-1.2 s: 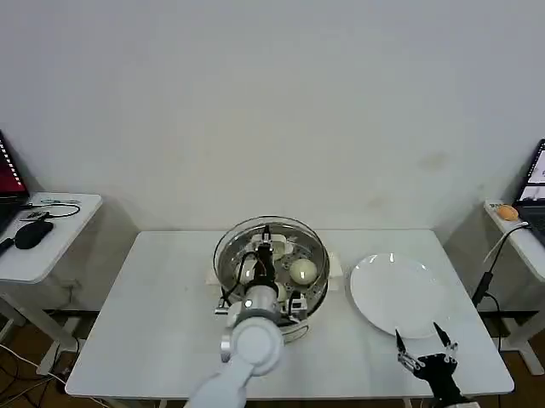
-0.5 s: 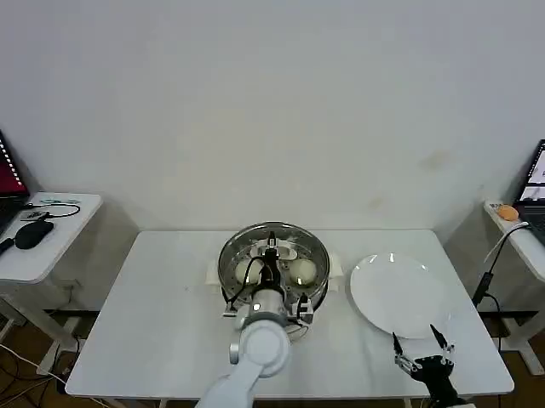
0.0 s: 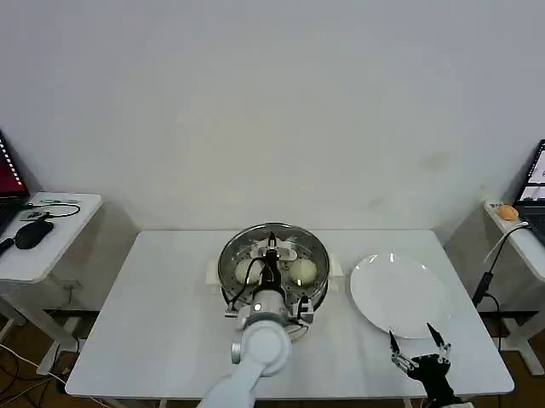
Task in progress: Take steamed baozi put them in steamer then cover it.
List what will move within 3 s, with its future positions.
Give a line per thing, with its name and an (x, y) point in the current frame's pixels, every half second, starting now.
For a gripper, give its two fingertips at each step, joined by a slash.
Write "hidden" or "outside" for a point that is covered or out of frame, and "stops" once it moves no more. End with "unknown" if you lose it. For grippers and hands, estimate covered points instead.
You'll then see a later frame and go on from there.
robot's left gripper: (279, 236)/(279, 236) (278, 226)/(279, 249) (278, 231)/(279, 254) (264, 236)/(271, 259) (210, 251)/(244, 268) (149, 307)/(187, 309) (144, 332)/(181, 331)
robot's right gripper: (392, 325)/(424, 319) (391, 325)/(422, 319) (391, 325)/(423, 320) (392, 327)/(424, 322) (391, 332)/(423, 326) (389, 337)/(422, 330) (382, 341)/(414, 335)

